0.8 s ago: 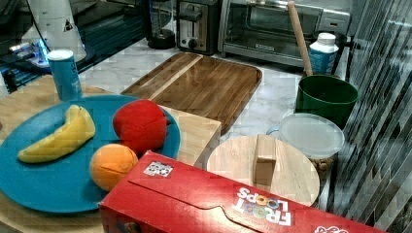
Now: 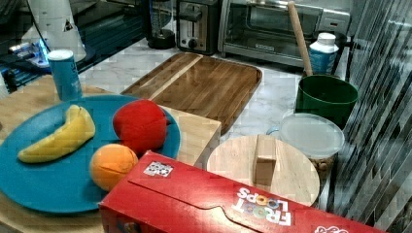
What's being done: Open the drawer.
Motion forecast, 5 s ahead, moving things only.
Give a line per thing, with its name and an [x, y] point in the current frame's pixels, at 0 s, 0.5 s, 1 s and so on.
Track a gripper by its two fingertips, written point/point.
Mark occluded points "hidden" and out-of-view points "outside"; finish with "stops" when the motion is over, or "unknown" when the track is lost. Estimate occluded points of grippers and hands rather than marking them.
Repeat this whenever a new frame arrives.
black robot gripper: outside outside outside [149, 38]/[184, 24] [149, 51]/[183, 38] [148, 66]/[181, 55] [143, 78]/[178, 71] [139, 91]/[174, 88] [135, 103]/[171, 104] [138, 103]/[174, 104] [142, 102]/[178, 104]

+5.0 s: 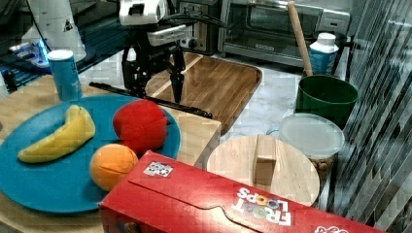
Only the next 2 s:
wooden drawer: [130, 131] [140, 117] [150, 104] [158, 97] [163, 93]
black robot gripper: [142, 102]/[178, 104] [156, 90]/[189, 92] [171, 79]/[201, 80] [179, 71]/[209, 74] [184, 67]/[214, 71]

